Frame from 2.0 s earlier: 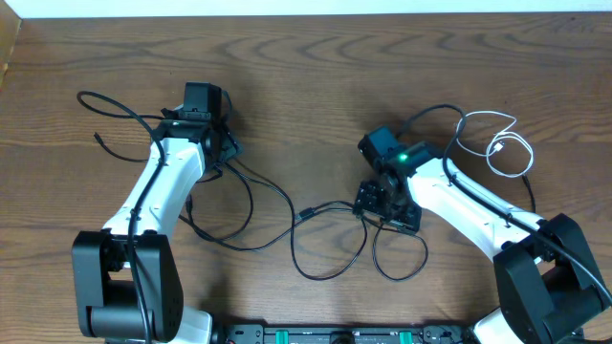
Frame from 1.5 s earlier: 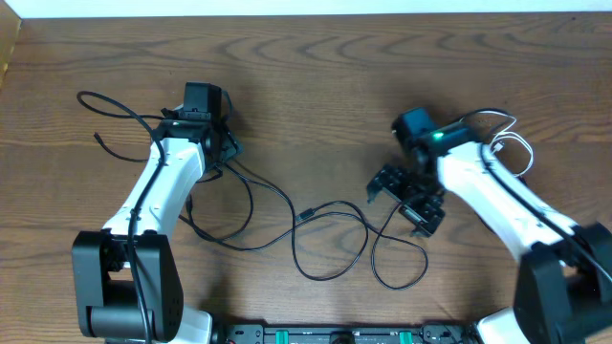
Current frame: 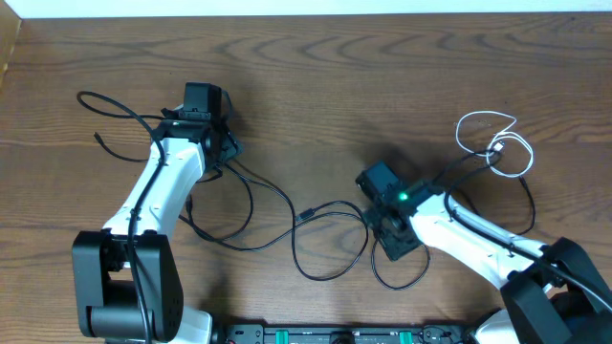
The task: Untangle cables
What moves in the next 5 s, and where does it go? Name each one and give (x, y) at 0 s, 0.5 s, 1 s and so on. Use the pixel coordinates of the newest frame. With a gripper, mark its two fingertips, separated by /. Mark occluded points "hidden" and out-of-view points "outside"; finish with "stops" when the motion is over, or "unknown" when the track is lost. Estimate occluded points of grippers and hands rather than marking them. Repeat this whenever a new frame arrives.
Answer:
short black cable: (196, 182) (196, 182) (196, 182) (217, 181) (227, 180) (239, 187) (241, 191) (241, 191) (241, 191) (241, 191) (230, 182)
long black cable: (344, 224) (344, 227) (335, 215) (326, 189) (340, 183) (350, 204) (355, 212) (357, 212) (358, 212) (358, 212) (356, 206)
robot's left gripper: (190, 167)/(223, 147) (190, 167)/(223, 147) (190, 167)/(223, 147) (190, 167)/(223, 147) (190, 167)/(223, 147) (196, 164)/(233, 146) (261, 179)/(296, 178) (318, 214)/(350, 232) (336, 214)/(371, 235) (338, 225)/(367, 238) (337, 213)/(339, 214)
robot's right gripper: (376, 225)/(390, 247) (382, 232)/(382, 232) (375, 183)/(375, 183) (380, 111)/(380, 111) (403, 102)/(403, 102) (415, 170)/(415, 170) (416, 198)/(416, 198) (425, 204)/(425, 204) (420, 204)/(423, 204) stops

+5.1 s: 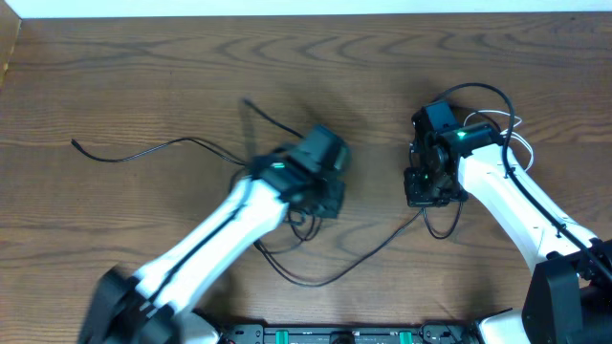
short black cable: (228, 180) (212, 175) (211, 175) (197, 170) (196, 170) (196, 170) (197, 170) (200, 169) stops
long black cable: (356, 204) (344, 201) (344, 201) (344, 199) (345, 199) (346, 199) (358, 194) (378, 186) (398, 178) (418, 181) (428, 188)
robot's left gripper: (328, 200)/(330, 200) (275, 180)/(277, 180) (274, 187)/(276, 187) (247, 179)/(249, 178) (251, 180)/(253, 179) (252, 174)/(254, 173) (243, 173)/(245, 172) (238, 175)/(240, 174) stops
robot's right gripper: (420, 199)/(420, 199) (375, 201)/(417, 197) (335, 224)/(369, 208) (294, 256)/(318, 227) (280, 278)/(299, 243) (284, 273)/(299, 247) (314, 253)/(314, 253) (359, 195)/(359, 195) (454, 165)/(454, 165) (521, 159)/(521, 159) (471, 155)/(520, 173)

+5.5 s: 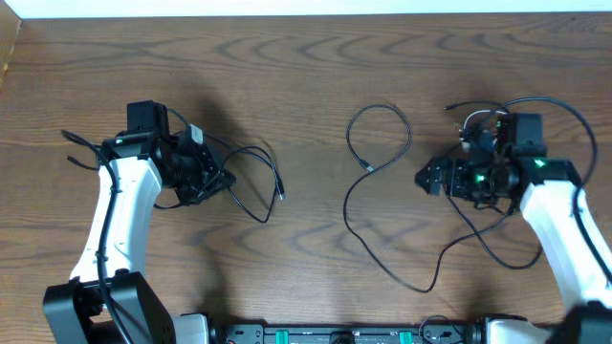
short black cable: (206, 170) (206, 170) (210, 174) (210, 177) (210, 177) (210, 177) (210, 177) (210, 177) (213, 172) (228, 145) (242, 119)
robot's left gripper: (232, 180)/(233, 178) (228, 184)/(229, 183) (219, 203)/(222, 201) (193, 210)/(222, 187) (218, 163)/(250, 144) (226, 165)/(252, 142) (242, 181)/(257, 151) (241, 177)/(254, 146) (241, 183)/(254, 154) (245, 168)/(246, 166) (265, 120)/(266, 119)
robot's right gripper: (417, 177)/(455, 185) (406, 189)/(440, 201) stops

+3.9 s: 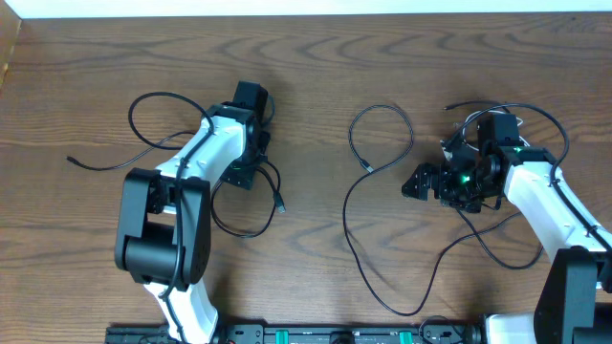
short black cable: (210, 177) (225, 151) (239, 124) (246, 106) (224, 122) (215, 136) (257, 146) (286, 160) (304, 174) (311, 178) (312, 178)
robot's left gripper: (241, 181)/(254, 150) (243, 172)/(247, 164) (257, 141)/(258, 140) (271, 87)/(273, 87) (230, 97)/(232, 97) (224, 120)/(226, 120) (279, 145)/(280, 145) (312, 184)/(314, 185) (322, 192)/(326, 196) (324, 166)/(341, 177) (310, 157)/(331, 163)

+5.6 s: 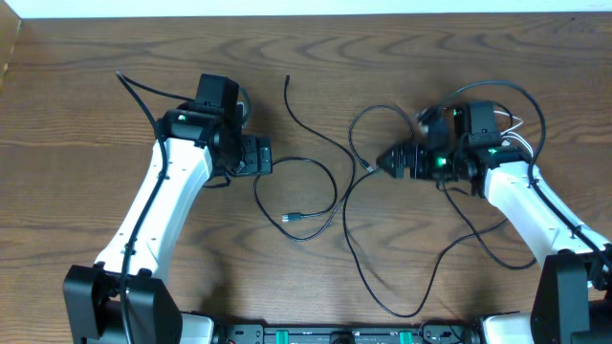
long black cable: (438, 201) (438, 201) (438, 201) (444, 217) (444, 234) (445, 237) (446, 237) (436, 220) (426, 204) (415, 187) (410, 182)
robot's right gripper: (379, 155)/(410, 159) (394, 126)/(424, 132) (414, 138)/(414, 138) (449, 187)/(449, 187) (470, 249)/(470, 249) (488, 269)/(491, 274) (481, 232)/(499, 275) (482, 226)/(484, 229) (433, 143)/(433, 143) (440, 149)/(440, 149) (417, 150)/(459, 153)

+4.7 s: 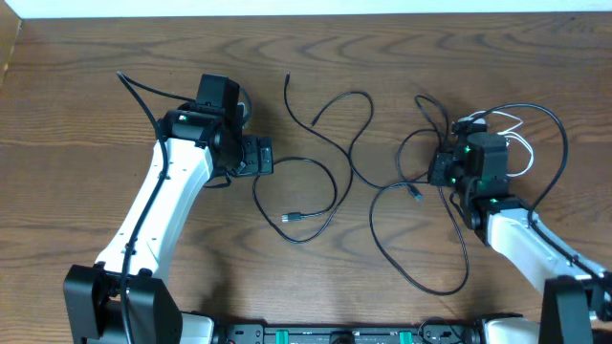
long black cable: (411, 182) (409, 182) (409, 182) (409, 182) (409, 181) (419, 174) (444, 168) (458, 166) stops
robot's right gripper: (437, 151)/(439, 151) (421, 147)/(464, 150) (425, 146)/(425, 145) (369, 159)/(369, 159) (360, 175)/(360, 175) (386, 168)/(386, 168) (467, 162)/(467, 162) (443, 147)/(445, 148) (346, 170)/(348, 169) (313, 186)/(313, 186) (313, 192)/(314, 192)

